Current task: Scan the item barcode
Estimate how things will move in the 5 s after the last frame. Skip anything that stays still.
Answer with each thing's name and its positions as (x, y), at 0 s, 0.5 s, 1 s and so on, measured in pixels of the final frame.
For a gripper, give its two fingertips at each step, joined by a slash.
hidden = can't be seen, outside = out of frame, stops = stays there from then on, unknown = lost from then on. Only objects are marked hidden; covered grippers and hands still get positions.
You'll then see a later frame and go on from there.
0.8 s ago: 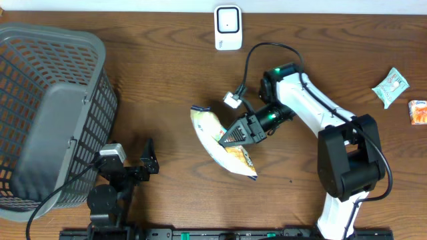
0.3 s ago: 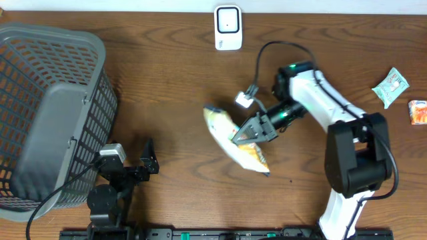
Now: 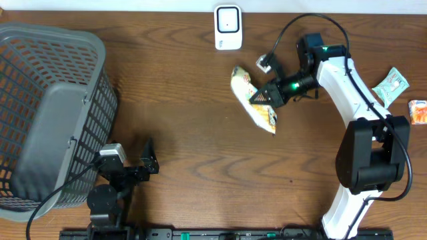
yellow snack bag with blue edges: (254, 101) (252, 61) (249, 42) (256, 53) (263, 64) (325, 76) (386, 88) stops
teal packet: (390, 87) (390, 87) (390, 87) (390, 87) (390, 87) (402, 90) (414, 93) stops
robot's right gripper: (253, 98)/(253, 98) (250, 54)/(250, 54) (246, 33)/(246, 33) (246, 32)/(246, 32) (271, 59)/(271, 59) (347, 73)/(347, 73) (376, 45)/(409, 59) (373, 31)/(419, 46) (378, 78)/outside (400, 91)/outside (392, 118)/outside

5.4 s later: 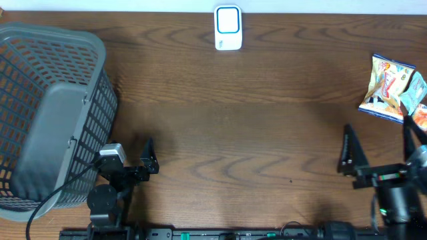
robot's right gripper: (347, 124)/(401, 117) (319, 132)/(362, 126) (306, 135)/(343, 131) (305, 138)/(341, 134) stops

